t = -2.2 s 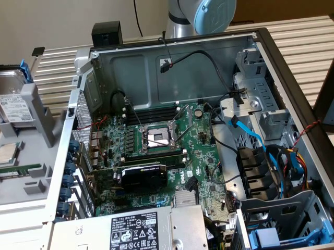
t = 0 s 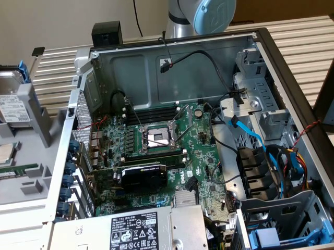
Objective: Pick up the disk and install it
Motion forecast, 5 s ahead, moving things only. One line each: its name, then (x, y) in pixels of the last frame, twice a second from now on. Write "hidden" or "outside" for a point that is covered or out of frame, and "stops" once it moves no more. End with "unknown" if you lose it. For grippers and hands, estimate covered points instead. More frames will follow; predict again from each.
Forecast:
gray parts tray: (14, 155) (12, 157) (11, 160) stops
green RAM stick: (7, 171) (6, 174) (5, 177) stops

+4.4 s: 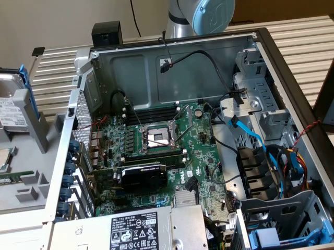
hard drive in blue caddy: (7, 101) (7, 99) (6, 97) (5, 94) (4, 92) (3, 88) (2, 84) (0, 80) (0, 73) (1, 66) (2, 59)

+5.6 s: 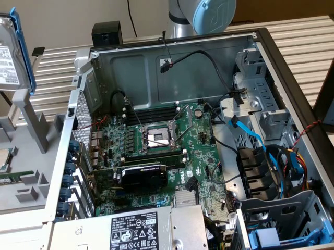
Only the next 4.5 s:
hard drive in blue caddy: (4, 51) (6, 43) (8, 33) (10, 23) (13, 16) (15, 9) (18, 4) (22, 0) (28, 0) (31, 0)

